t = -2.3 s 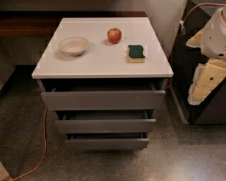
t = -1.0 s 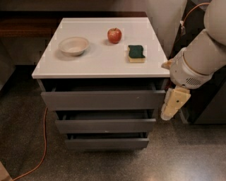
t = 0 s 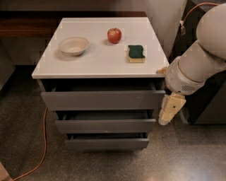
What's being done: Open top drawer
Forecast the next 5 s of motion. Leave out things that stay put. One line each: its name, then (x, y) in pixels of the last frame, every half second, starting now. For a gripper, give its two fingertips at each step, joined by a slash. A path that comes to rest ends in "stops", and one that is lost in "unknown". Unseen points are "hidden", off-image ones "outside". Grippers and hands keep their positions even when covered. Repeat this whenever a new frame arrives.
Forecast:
gray drawer: (103, 95) (103, 95) (103, 95) (103, 95) (103, 95) (103, 95) (103, 95) (103, 97) (103, 101) (103, 105) (102, 109)
robot gripper: (156, 72)/(162, 123) (145, 79)/(155, 127) (138, 84)/(150, 127) (134, 85)/(146, 126) (132, 84)/(143, 122) (130, 83)/(140, 118) (128, 86)/(136, 114) (129, 91)/(132, 106) (130, 99)/(131, 110) (132, 105)/(133, 116) (134, 113)/(135, 123)

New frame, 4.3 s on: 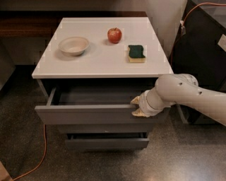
gray drawer: (103, 103) (102, 107) (102, 110) stops
robot gripper: (131, 103)/(132, 113) (133, 110)/(135, 121) (135, 114)/(135, 124) (135, 116)/(136, 126) (135, 116)/(136, 127) (135, 116)/(136, 127) (135, 116)/(136, 127) (135, 116)/(136, 128) (137, 112)/(142, 144) (133, 102)/(141, 142) (131, 106)/(138, 138)

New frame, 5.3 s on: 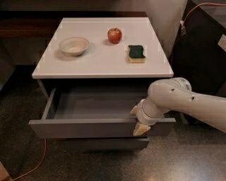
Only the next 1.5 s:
gray drawer: (102, 111) (102, 113) (102, 115) (102, 117)
robot gripper: (130, 113)/(135, 135) (131, 118)/(134, 137) (131, 123)/(134, 140) (131, 126)/(133, 142)

